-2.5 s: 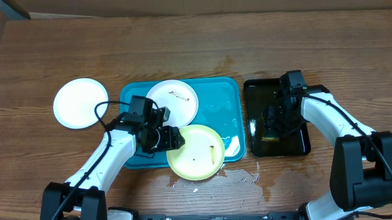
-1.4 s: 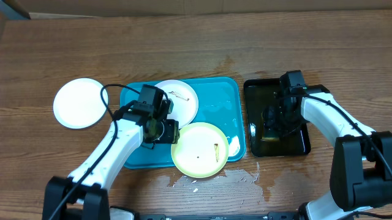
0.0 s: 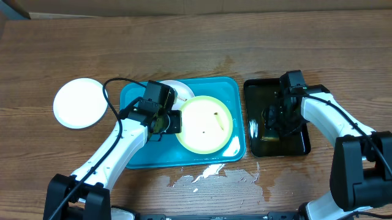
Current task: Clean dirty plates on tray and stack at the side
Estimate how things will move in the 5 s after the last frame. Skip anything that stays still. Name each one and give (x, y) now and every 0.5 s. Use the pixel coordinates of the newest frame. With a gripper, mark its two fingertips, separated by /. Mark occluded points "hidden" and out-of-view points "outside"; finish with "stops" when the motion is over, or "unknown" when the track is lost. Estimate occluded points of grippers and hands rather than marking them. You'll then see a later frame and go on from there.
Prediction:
yellow-green sponge: (270, 131) (270, 130) (271, 130) (273, 130) (274, 131) (274, 131) (275, 128) (281, 112) (279, 116) (248, 112) (215, 118)
robot's right gripper: (266, 127)/(281, 130) (271, 124)/(275, 125) (267, 133)/(283, 136) (265, 125)/(283, 129) (269, 118)/(275, 119) (265, 123)/(283, 127) (271, 124)/(272, 124) (281, 106)/(281, 106) (278, 113)/(279, 113) (254, 105)/(254, 105) (210, 118)/(211, 118)

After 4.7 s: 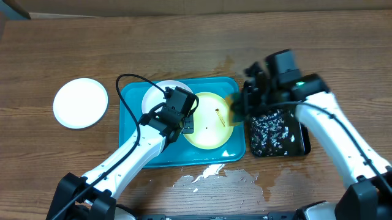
yellow-green sponge: (233, 109) (210, 121) (205, 126) (203, 126) (203, 125) (206, 124) (206, 120) (206, 111) (209, 100) (213, 97) (213, 100)
robot's right gripper: (232, 109)/(232, 109) (204, 121)/(204, 121) (203, 122)/(203, 122) (205, 127)/(205, 127) (199, 125)/(200, 125) (210, 121)/(210, 121) (211, 113)/(211, 113) (208, 103)/(208, 103) (211, 97)/(211, 97) (213, 96)/(213, 96) (210, 100)/(210, 100)

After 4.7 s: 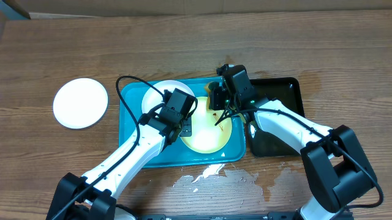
yellow plate: (206, 125) (206, 127) (206, 130) (204, 131) (202, 133) (201, 134) (203, 126) (204, 124) (199, 114) (205, 102) (201, 99)
yellow-green sponge: (214, 95) (213, 103) (212, 110) (212, 116) (212, 123) (213, 130) (208, 133) (215, 113) (243, 100) (271, 106) (282, 107)
robot's left gripper: (177, 123)/(177, 123) (177, 123)/(177, 123) (177, 123)/(177, 123) (174, 122)/(174, 122) (174, 122)/(175, 122) (175, 120)/(175, 120) (175, 119)/(175, 119) (176, 118)/(176, 118) (175, 108)/(175, 108) (183, 96)/(183, 96) (181, 94)/(181, 94)
robot's right gripper: (212, 95)/(213, 95) (208, 102)/(208, 102) (211, 110)/(212, 110) (212, 117)/(212, 117) (211, 125)/(211, 125) (213, 133)/(213, 133) (203, 139)/(203, 139) (211, 109)/(211, 109) (242, 100)/(242, 100) (274, 102)/(274, 102) (285, 102)/(286, 102)

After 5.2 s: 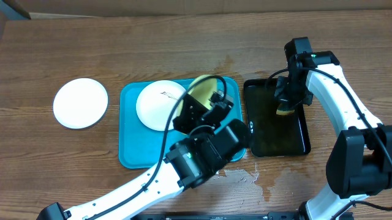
yellow plate: (198, 98) (199, 95) (154, 94) (83, 95) (83, 96) (80, 104) stops
white plate with brown smear: (163, 105) (163, 105) (163, 105) (163, 105) (163, 105) (163, 105) (163, 105) (169, 113) (176, 122) (179, 119) (186, 119)
yellow-green sponge: (285, 107) (285, 107) (284, 106) (284, 106) (283, 105) (282, 106) (282, 105) (281, 105) (281, 105) (279, 113) (270, 117)
robot's left gripper: (187, 96)/(187, 96) (188, 92)/(188, 92) (94, 84)/(94, 84) (57, 107)/(57, 106) (56, 108)/(62, 101) (100, 115)/(112, 102) (141, 120)/(159, 111) (143, 128)/(157, 121) (150, 129)/(152, 128) (152, 122)/(154, 122) (158, 123)/(172, 124)
robot's right gripper: (286, 101)/(286, 101) (286, 101)/(286, 101) (286, 101)/(286, 101) (284, 100)/(285, 100) (284, 99)/(285, 99) (283, 100)/(284, 100) (282, 98)/(284, 99) (281, 98)/(284, 98) (281, 98)/(284, 99) (278, 107)/(280, 108) (263, 112)/(273, 113)

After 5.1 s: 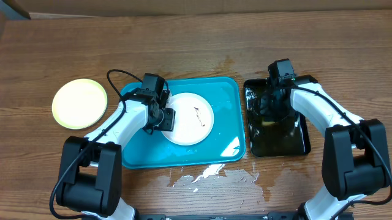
white plate with brown smear: (187, 119) (187, 119) (187, 119) (187, 119) (187, 119) (187, 119) (187, 119) (187, 119) (188, 120) (191, 123) (193, 125)
yellow-green sponge: (268, 117) (269, 116) (268, 113) (267, 113) (266, 112) (266, 110) (267, 110) (266, 110) (266, 110) (269, 106) (269, 102)
robot's left gripper: (157, 123)/(172, 124) (157, 127)/(171, 127) (157, 127)/(171, 127) (157, 126)/(171, 127) (157, 127)/(171, 128) (157, 127)/(171, 128) (154, 130)/(172, 131) (158, 130)/(169, 129) (160, 129)/(169, 128) (166, 126)/(166, 126) (167, 126)/(167, 126)
robot's right gripper: (263, 112)/(273, 113) (264, 112)/(275, 113) (276, 122)/(276, 122) (274, 124)/(274, 124) (272, 127)/(272, 127) (271, 107)/(275, 108) (264, 103)/(277, 107) (262, 109)/(275, 111) (268, 114)/(269, 114) (272, 98)/(272, 98) (273, 101)/(274, 101)

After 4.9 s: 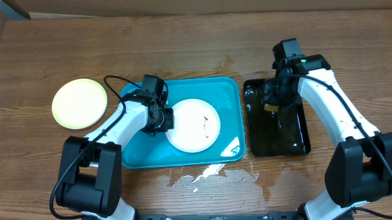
yellow-green sponge: (271, 103) (258, 100) (223, 109) (210, 120) (207, 125) (208, 128) (207, 129) (205, 130) (205, 130) stops
robot's right gripper: (273, 101)/(273, 101) (263, 103)/(263, 103) (221, 112)/(221, 112) (209, 122)/(209, 122) (212, 125)/(212, 125) (205, 125)/(223, 130) (203, 122)/(220, 125) (210, 132)/(210, 132) (209, 126)/(217, 128) (207, 128)/(215, 129) (209, 134)/(209, 134)

